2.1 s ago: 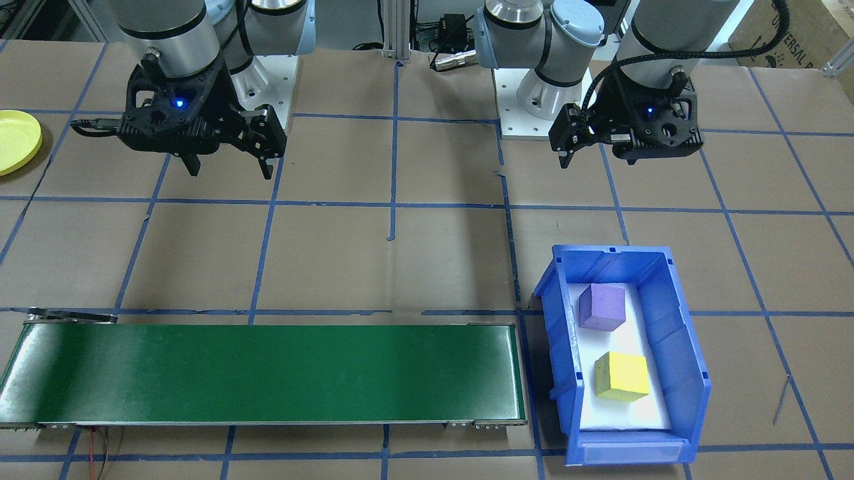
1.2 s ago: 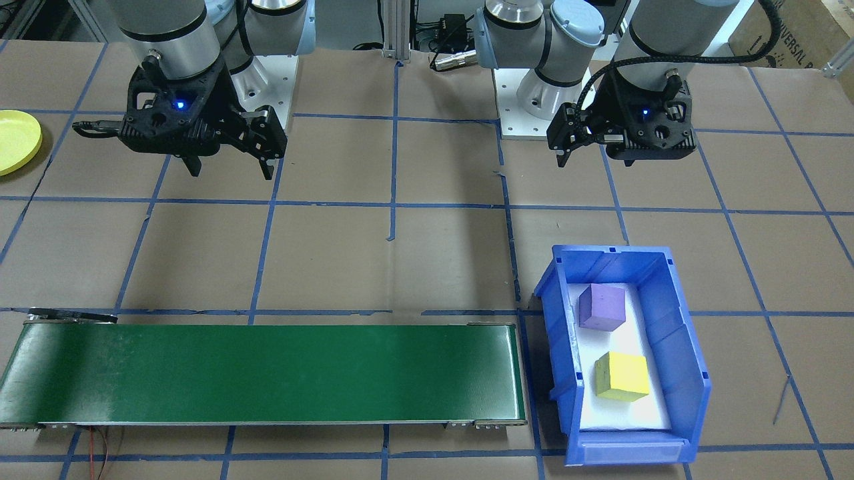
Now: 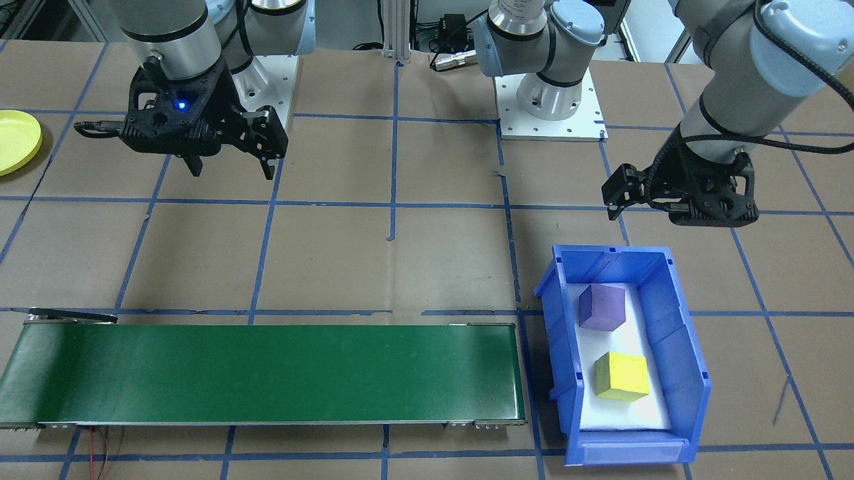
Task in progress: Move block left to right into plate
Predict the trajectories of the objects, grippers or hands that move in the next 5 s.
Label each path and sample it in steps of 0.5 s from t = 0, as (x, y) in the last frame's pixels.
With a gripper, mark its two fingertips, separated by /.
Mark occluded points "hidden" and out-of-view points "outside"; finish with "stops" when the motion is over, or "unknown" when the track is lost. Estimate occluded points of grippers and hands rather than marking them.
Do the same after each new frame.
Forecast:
purple cube: (602, 307) (602, 307) (602, 307) (602, 307) (616, 294) (612, 288) (545, 316) (477, 345) (450, 353) (434, 355) (418, 358)
right gripper: (612, 219)/(678, 223) (599, 267)/(655, 285) (588, 301)/(638, 325) (584, 307)/(629, 321) (593, 291)/(643, 297) (585, 278)/(641, 282) (521, 304)/(571, 313) (457, 330)/(502, 344) (481, 339)/(528, 352) (528, 344)/(580, 353) (576, 348)/(632, 354)

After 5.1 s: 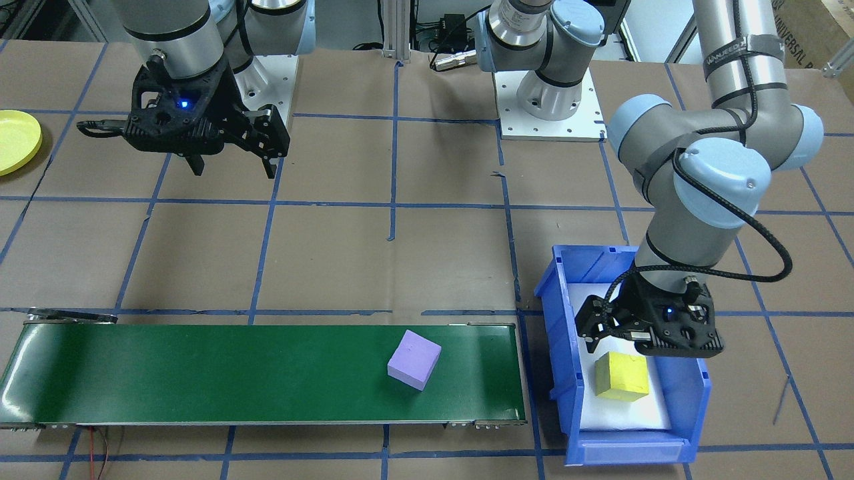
purple cube: (414, 359) (392, 359) (371, 360) (350, 360) (330, 360) (309, 360) (288, 360) (266, 360) (244, 360) (222, 360) (201, 360)
yellow cube: (622, 376) (622, 376) (622, 376) (612, 366) (593, 345) (566, 335) (519, 348) (473, 362) (445, 364) (422, 363) (399, 363)
left gripper: (199, 175)/(272, 179) (198, 175)/(272, 179) (198, 175)/(271, 179) (198, 175)/(271, 179) (199, 175)/(272, 179) (200, 175)/(272, 179) (200, 175)/(272, 179) (200, 175)/(272, 179) (150, 198)/(221, 205) (86, 227)/(155, 239) (46, 268)/(115, 279)
right gripper: (588, 349)/(646, 355) (592, 358)/(646, 368) (595, 367)/(646, 381) (587, 361)/(639, 374) (568, 339)/(625, 346) (543, 327)/(601, 330) (498, 340)/(551, 346) (454, 352)/(500, 362) (486, 301)/(536, 307) (538, 232)/(595, 233) (572, 181)/(634, 179)

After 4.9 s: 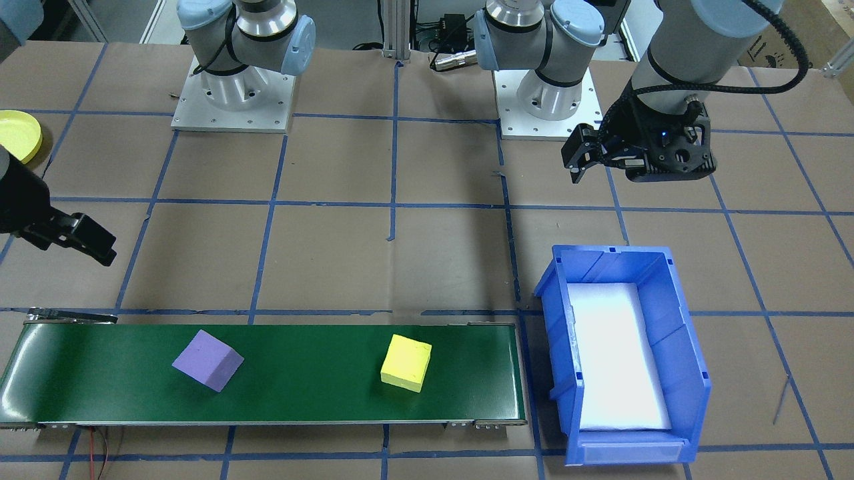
purple cube: (207, 360) (185, 360) (165, 360) (145, 360) (116, 353) (73, 335) (30, 317) (1, 305) hidden hidden hidden
yellow cube: (406, 363) (384, 363) (363, 363) (341, 363) (320, 363) (298, 363) (276, 364) (254, 364) (231, 364) (209, 364) (187, 364)
left gripper: (40, 248)/(108, 263) (62, 316)/(132, 318) (81, 340)/(141, 339) (100, 358)/(149, 355) (98, 363)/(136, 358) (61, 347)/(92, 339) (24, 331)/(48, 320) (0, 320)/(19, 308) outside outside outside
right gripper: (575, 183)/(636, 180) (564, 178)/(627, 178) (563, 177)/(625, 177) (562, 177)/(625, 177) (562, 177)/(624, 177) (562, 177)/(624, 178) (562, 177)/(623, 178) (561, 176)/(622, 178) (560, 174)/(620, 174) (562, 170)/(624, 167) (566, 164)/(631, 159)

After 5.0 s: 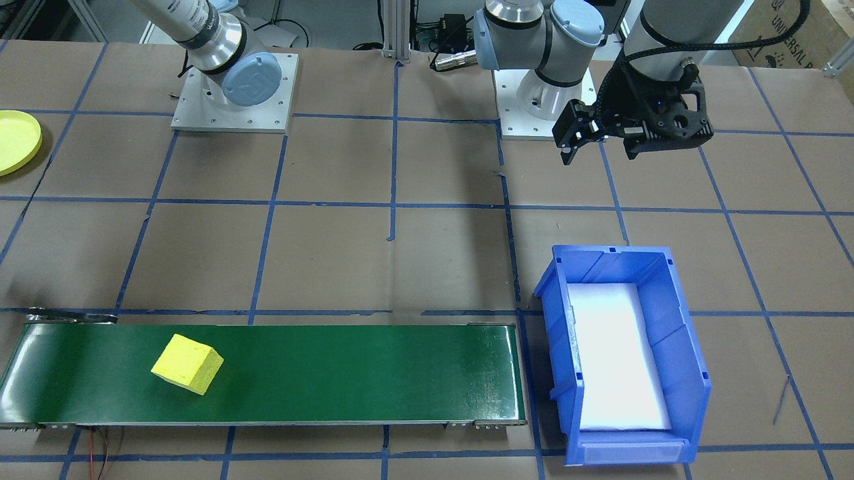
yellow cube: (187, 364) (164, 364) (144, 364) (130, 365) (115, 366) (77, 349) (23, 318) (13, 260) (7, 199) (2, 138) (3, 129)
left gripper: outside outside (15, 331)/(75, 331) (44, 347)/(102, 346) (73, 362)/(129, 361) (57, 350)/(108, 350) (5, 317)/(49, 318) outside outside outside outside
right gripper: (566, 164)/(631, 159) (563, 168)/(629, 159) (561, 171)/(627, 161) (559, 171)/(626, 166) (557, 172)/(625, 170) stops

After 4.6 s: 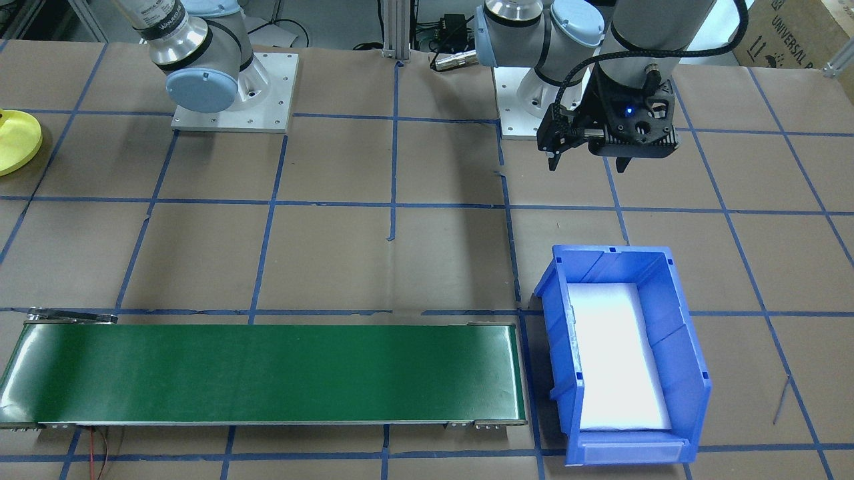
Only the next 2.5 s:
left gripper: outside outside outside outside (0, 167)/(55, 181) (73, 166)/(146, 166)

